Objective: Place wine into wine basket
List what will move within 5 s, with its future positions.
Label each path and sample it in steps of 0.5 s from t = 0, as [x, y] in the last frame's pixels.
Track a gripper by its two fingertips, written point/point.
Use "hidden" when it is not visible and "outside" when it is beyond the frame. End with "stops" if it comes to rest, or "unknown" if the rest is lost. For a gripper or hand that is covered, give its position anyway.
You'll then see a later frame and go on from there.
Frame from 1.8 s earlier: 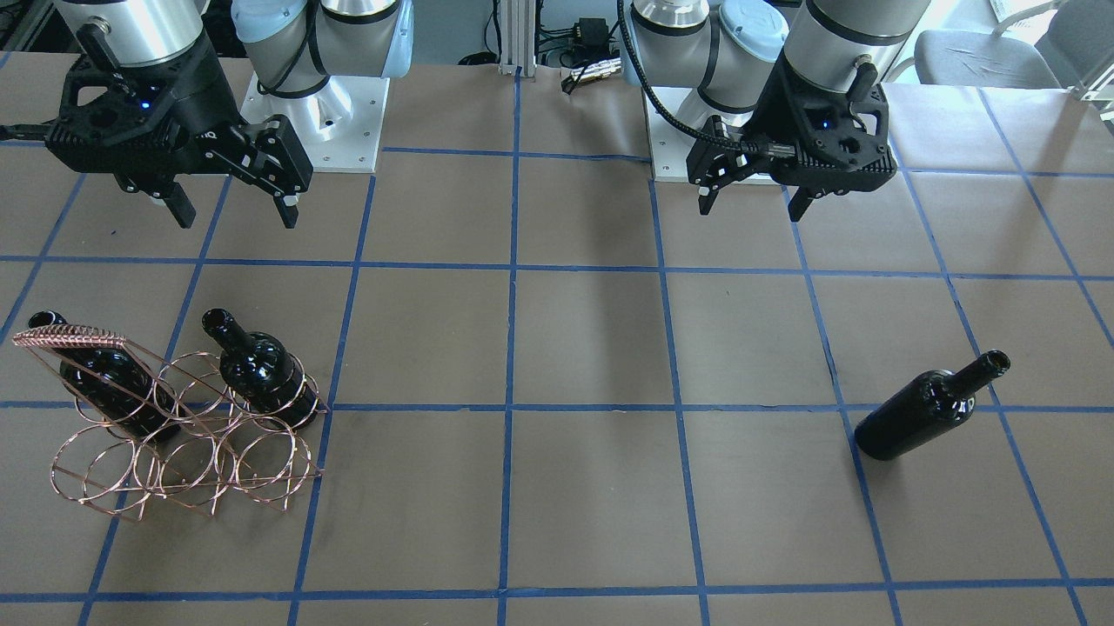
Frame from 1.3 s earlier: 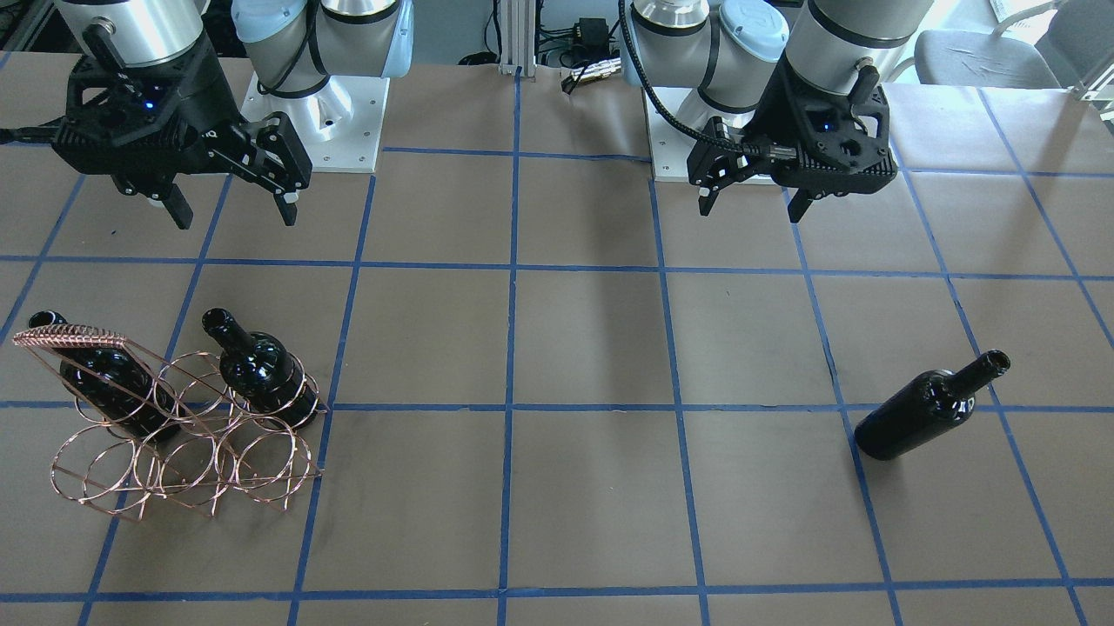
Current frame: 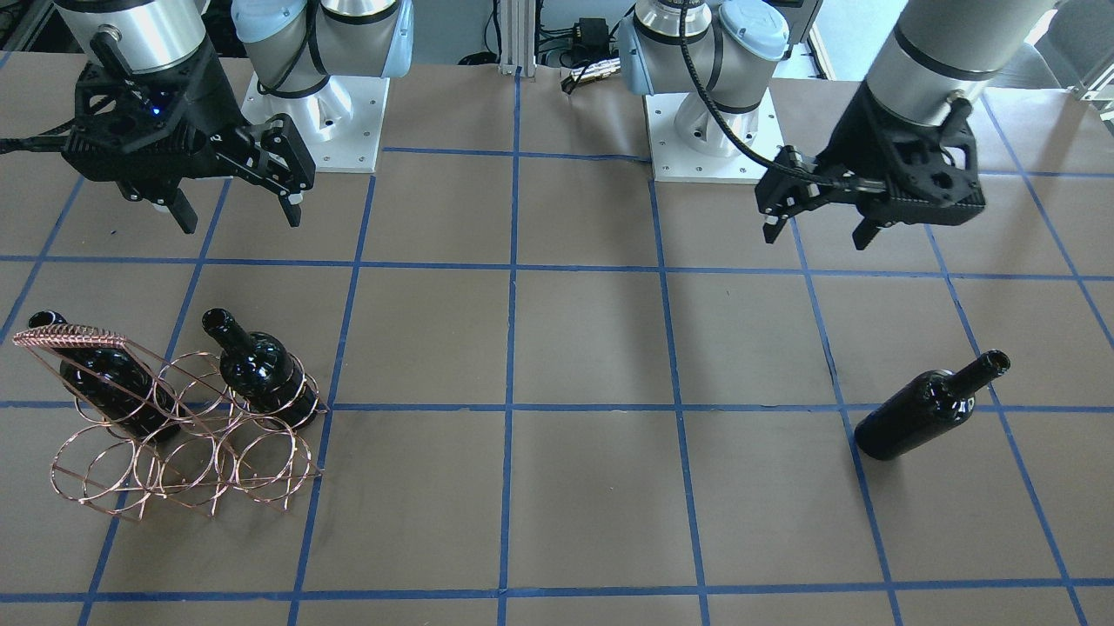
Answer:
dark wine bottle: [924, 410] [924, 410] [924, 410] [924, 410] [924, 410] [924, 410] [923, 410] [921, 410] [918, 408] [880, 398] [779, 372]
robot's left gripper: [850, 247]/[769, 240] [980, 297]/[898, 287] [1060, 354]/[979, 343] [1046, 390]/[971, 378] [1022, 400]/[959, 389] [1004, 400]/[950, 391] [999, 397]/[949, 389] [988, 395]/[952, 389] [976, 390]/[952, 386] [953, 380]/[927, 376] [827, 342]/[800, 338]

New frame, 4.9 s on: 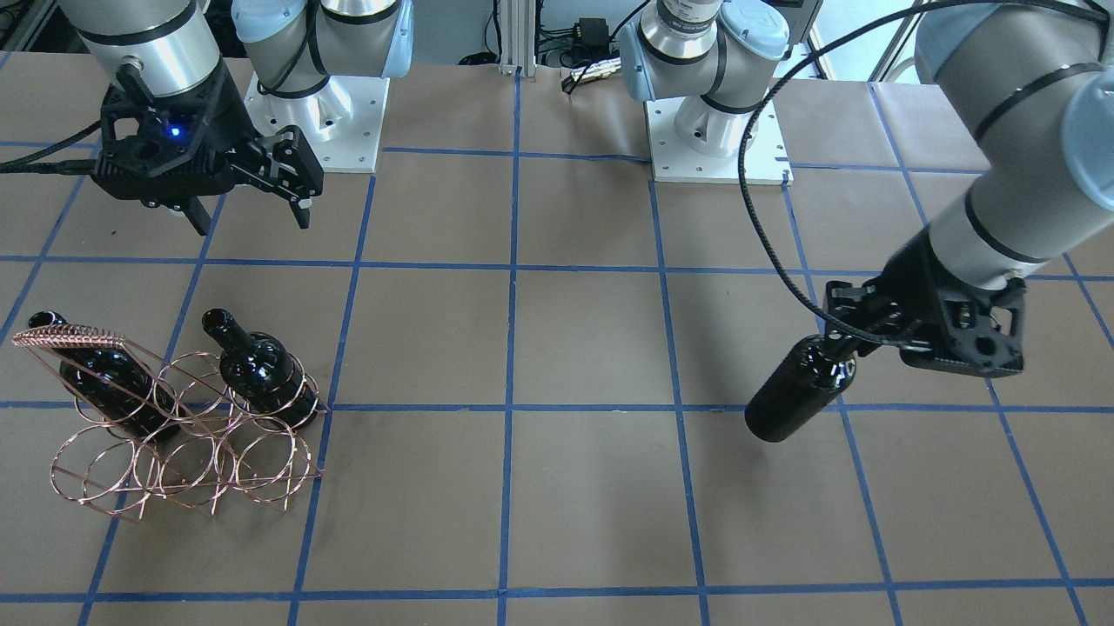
dark wine bottle: [806, 383] [692, 336] [582, 291] [554, 271] [536, 257] stops
robot's left gripper: [861, 353]/[833, 350] [715, 298]/[688, 294] [601, 257]/[575, 252] [556, 239]/[531, 234] [546, 231]/[522, 225] [548, 229]/[524, 223] [548, 228]/[522, 222] [596, 209]/[522, 195] [734, 239]/[652, 232] [870, 266]/[791, 264] [942, 276]/[867, 275]
robot's right gripper: [304, 225]/[212, 230] [301, 225]/[209, 231] [302, 225]/[209, 231] [302, 225]/[210, 231] [303, 225]/[211, 231] [303, 225]/[211, 231] [304, 225]/[212, 231] [306, 224]/[215, 231] [374, 210]/[287, 215] [495, 183]/[415, 181] [571, 186]/[500, 182]

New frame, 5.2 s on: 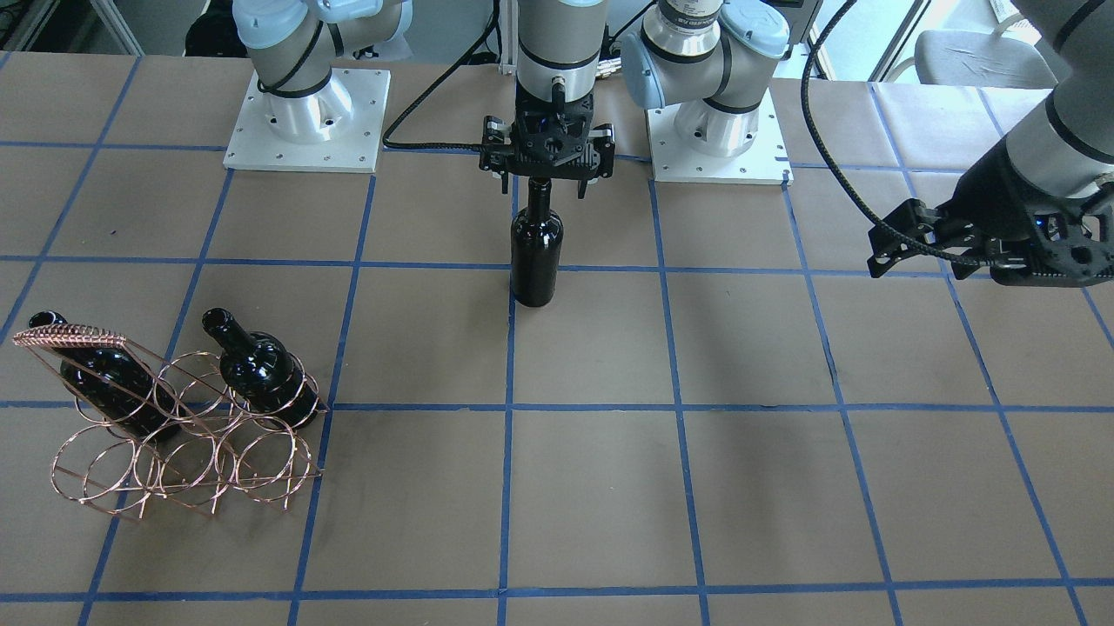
dark wine bottle: [536, 249] [536, 249] [536, 249] [536, 249] [536, 249] [536, 249] [538, 248] [539, 247] [437, 229] [299, 205] [180, 196]
robot's left gripper: [947, 277]/[872, 275] [945, 279]/[871, 277] [944, 280]/[870, 279] [942, 282]/[868, 280] [940, 281]/[867, 279] [938, 281]/[865, 278] [937, 280]/[864, 278] [937, 280]/[864, 277] [937, 280]/[864, 277] [926, 276]/[852, 272] [864, 254]/[784, 251]
robot's right gripper: [576, 194]/[507, 190] [573, 204]/[506, 199] [567, 205]/[504, 204] [569, 207]/[505, 206] [568, 210]/[503, 209] [562, 210]/[510, 210] [556, 211]/[523, 211] [552, 210]/[529, 210] [532, 197]/[507, 197] [381, 138]/[349, 137] [131, 119]/[93, 118]

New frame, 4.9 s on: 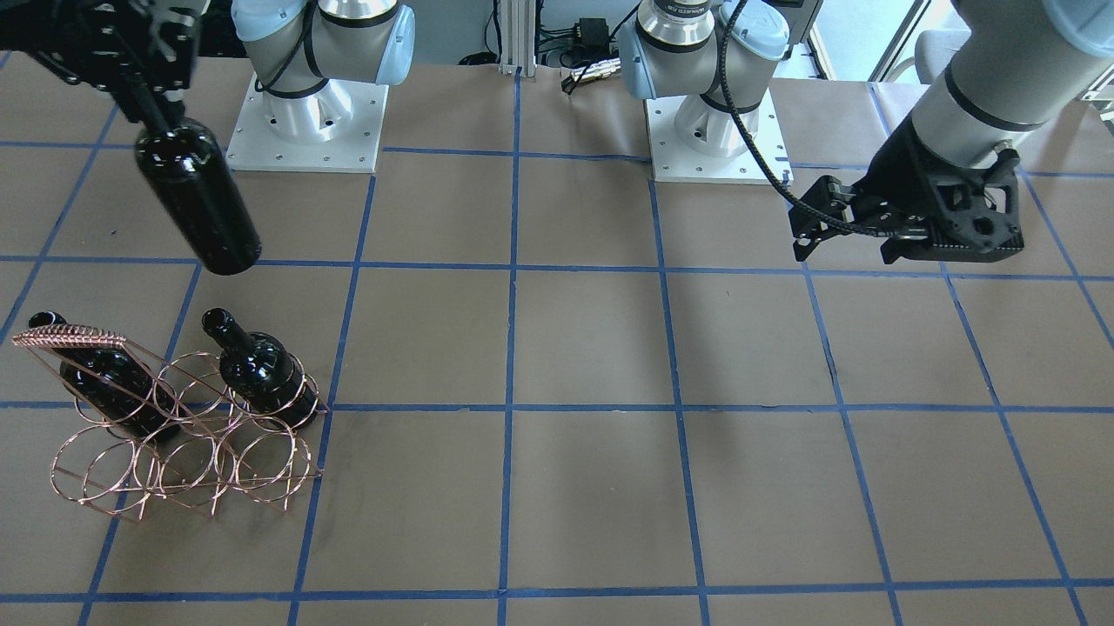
dark wine bottle: [193, 186] [137, 228] [106, 268] [125, 308] [140, 334] [148, 339] [153, 347] [159, 354] [165, 361] [170, 367] [175, 372]
robot's left gripper: [882, 260]/[804, 258] [829, 232]/[746, 227] [828, 233]/[746, 228] [829, 238]/[749, 234] [837, 246]/[756, 243] [845, 252]/[765, 249] [845, 251]/[765, 249] [842, 245]/[762, 243] [829, 245]/[750, 242] [829, 235]/[750, 231] [826, 237]/[748, 232]
robot's right gripper: [185, 119]/[149, 117] [56, 141]/[18, 140] [73, 210]/[36, 209] [93, 269]/[56, 268] [106, 285]/[70, 284] [112, 290]/[77, 290] [110, 303]/[75, 303] [113, 310]/[79, 310] [118, 329]/[84, 330] [134, 347]/[101, 348] [138, 359]/[106, 359]

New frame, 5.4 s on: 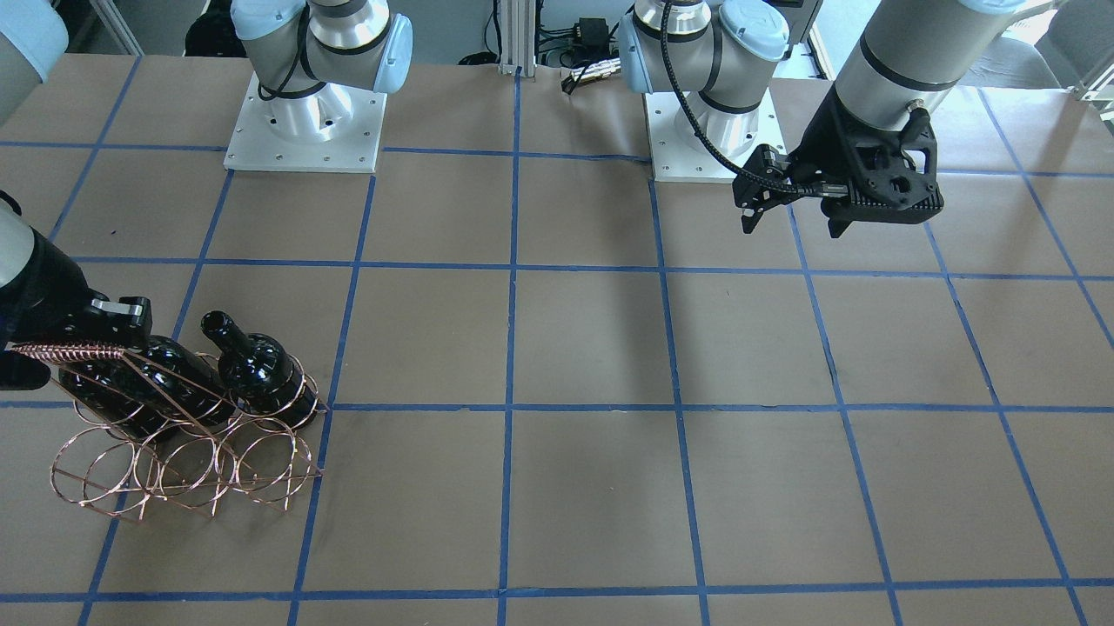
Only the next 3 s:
robot's right gripper: [139, 357]/[107, 357] [148, 358]/[116, 358] [160, 360]/[130, 361] [165, 366]/[134, 367] [165, 340]/[76, 340] [193, 212]/[91, 212] [293, 161]/[195, 158]

